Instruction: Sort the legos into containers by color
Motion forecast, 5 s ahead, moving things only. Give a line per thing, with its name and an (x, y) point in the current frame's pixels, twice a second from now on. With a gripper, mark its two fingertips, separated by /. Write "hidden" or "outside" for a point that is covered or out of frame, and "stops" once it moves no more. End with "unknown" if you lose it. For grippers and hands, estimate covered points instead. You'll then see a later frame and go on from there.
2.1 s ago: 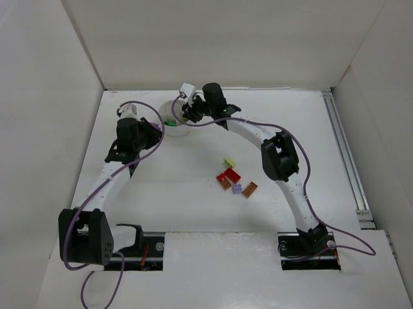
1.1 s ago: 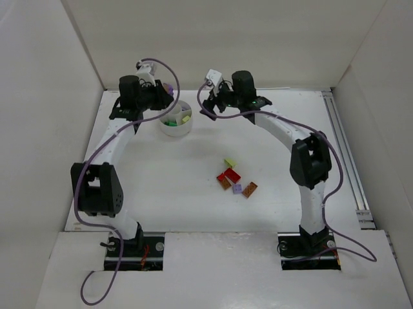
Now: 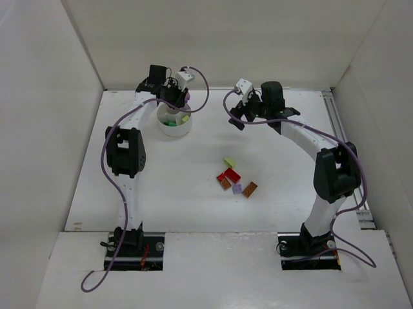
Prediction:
purple lego brick: (186, 97) (187, 100) (195, 105) (206, 112) (206, 112) (206, 112) (206, 112) (205, 113) (205, 111) (199, 103) (184, 94)
robot's left gripper: (182, 103)/(184, 105) (181, 103)/(183, 106) (179, 102)/(183, 107) (179, 84)/(192, 98) (142, 82)/(160, 85) (137, 84)/(158, 85) (140, 89)/(159, 89) (137, 90)/(157, 90) (131, 91)/(153, 90) (130, 93)/(152, 92) (129, 94)/(151, 92)
robot's right gripper: (229, 120)/(240, 104) (229, 121)/(240, 105) (229, 122)/(240, 106) (215, 109)/(226, 94) (208, 118)/(216, 102) (204, 118)/(211, 102) (205, 119)/(214, 109) (203, 116)/(209, 111) (202, 115)/(207, 112) (202, 96)/(207, 92) (178, 98)/(183, 93)

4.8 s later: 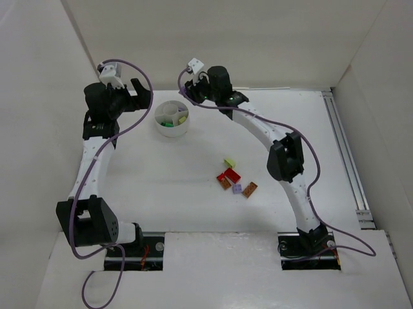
purple lego brick: (185, 92) (183, 98) (182, 102) (182, 104) (181, 106) (180, 107) hidden (180, 107) stops
robot's left gripper: (130, 93)/(152, 92) (128, 94)/(150, 92) (129, 97)/(151, 95) (129, 99)/(151, 96) (129, 99)/(151, 96) (134, 100)/(155, 98) (185, 113)/(205, 116) (213, 153)/(233, 150) (217, 161)/(235, 156) (224, 162)/(235, 159) (230, 161)/(234, 159)
robot's right gripper: (185, 95)/(190, 89) (182, 101)/(188, 96) (181, 102)/(187, 98) (178, 106)/(183, 102) (176, 107)/(184, 101) (179, 105)/(194, 93) (252, 119)/(274, 111) (283, 138)/(307, 137) (279, 144)/(303, 142) (282, 145)/(307, 143) (283, 145)/(307, 144)

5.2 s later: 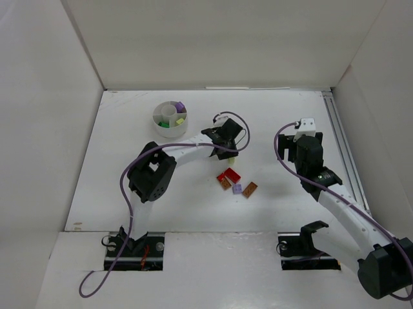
lime green lego brick: (231, 159) hidden hidden hidden (183, 119) hidden hidden (182, 120) stops
robot's left gripper: (229, 156)/(234, 155) (198, 122)/(203, 120) (186, 117)/(190, 117) (184, 113)/(188, 115) (179, 111)/(183, 114) (177, 114)/(181, 118) (175, 113)/(184, 119) (171, 95)/(193, 102) (176, 140)/(197, 137) (166, 136)/(188, 131) (158, 139)/(179, 131)
robot's right gripper: (283, 145)/(307, 144) (283, 146)/(307, 145) (280, 149)/(304, 147) (276, 150)/(298, 146) (278, 150)/(300, 145) (278, 150)/(301, 145) (277, 150)/(299, 145) (244, 164)/(261, 149) (230, 192)/(243, 179) (233, 194)/(242, 186) (232, 180)/(238, 174)

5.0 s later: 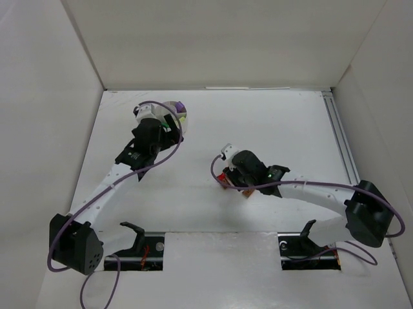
small lavender square lego: hidden (183, 102) (178, 102) (174, 100) stops
robot's left gripper: (157, 139)/(179, 131) (139, 137)/(156, 124) (138, 135)/(155, 123) (139, 135)/(156, 124) (140, 136)/(158, 125) (142, 137)/(159, 127) (147, 136)/(164, 127) (189, 144)/(209, 146) (216, 167)/(228, 172) (217, 173)/(227, 178) (219, 174)/(223, 175)
robot's right gripper: (232, 180)/(238, 174) (195, 119)/(197, 110) (181, 108)/(181, 100) (175, 104)/(176, 96) (176, 103)/(178, 93) (175, 103)/(176, 94) (176, 105)/(182, 85) (244, 105)/(264, 91) (273, 140)/(296, 133) (274, 144)/(297, 137) (275, 144)/(298, 138)

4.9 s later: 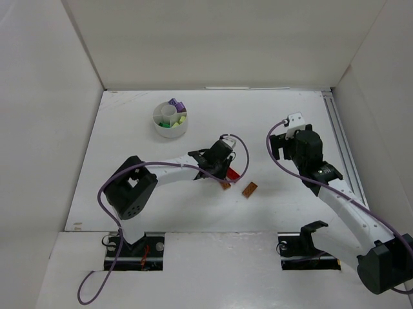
robot's left gripper: (218, 173)/(223, 175) (221, 175)/(223, 176) (201, 137)/(204, 137) (166, 102)/(168, 102) (153, 108)/(155, 107) (156, 105)/(159, 104) (152, 107)/(163, 104) (148, 111)/(168, 106) (161, 131)/(181, 127) (161, 130)/(180, 126) (175, 135)/(192, 135)
robot's right gripper: (275, 144)/(298, 138) (276, 144)/(299, 138) (278, 144)/(301, 137) (278, 143)/(300, 136) (276, 140)/(299, 133) (274, 139)/(295, 132) (274, 137)/(296, 130) (254, 151)/(272, 138) (234, 181)/(244, 164) (232, 182)/(239, 169) (231, 172)/(234, 165)

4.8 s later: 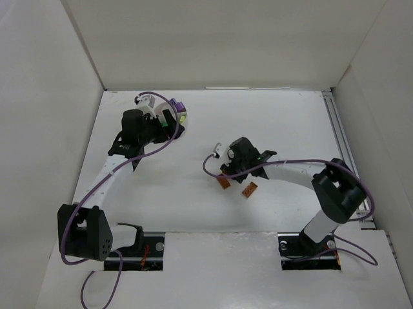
large red lego brick: hidden (225, 153) (224, 153) (210, 141) (196, 128) (181, 116) (162, 108) (155, 106) (158, 109) stops
robot's left gripper: (165, 131)/(184, 128) (208, 150)/(220, 156) (219, 155)/(224, 157) (220, 154)/(225, 156) (222, 151)/(225, 152) (169, 111)/(173, 110) (150, 101)/(154, 99) (153, 105)/(157, 104) (152, 106)/(162, 105) (146, 107)/(167, 103) (153, 121)/(174, 116)
robot's right gripper: (232, 177)/(235, 171) (226, 160)/(229, 152) (224, 160)/(227, 151) (222, 162)/(224, 153) (222, 161)/(227, 145) (231, 150)/(244, 131) (244, 146)/(258, 129) (246, 147)/(260, 130) (245, 148)/(259, 131) (241, 153)/(254, 136) (220, 186)/(231, 168)

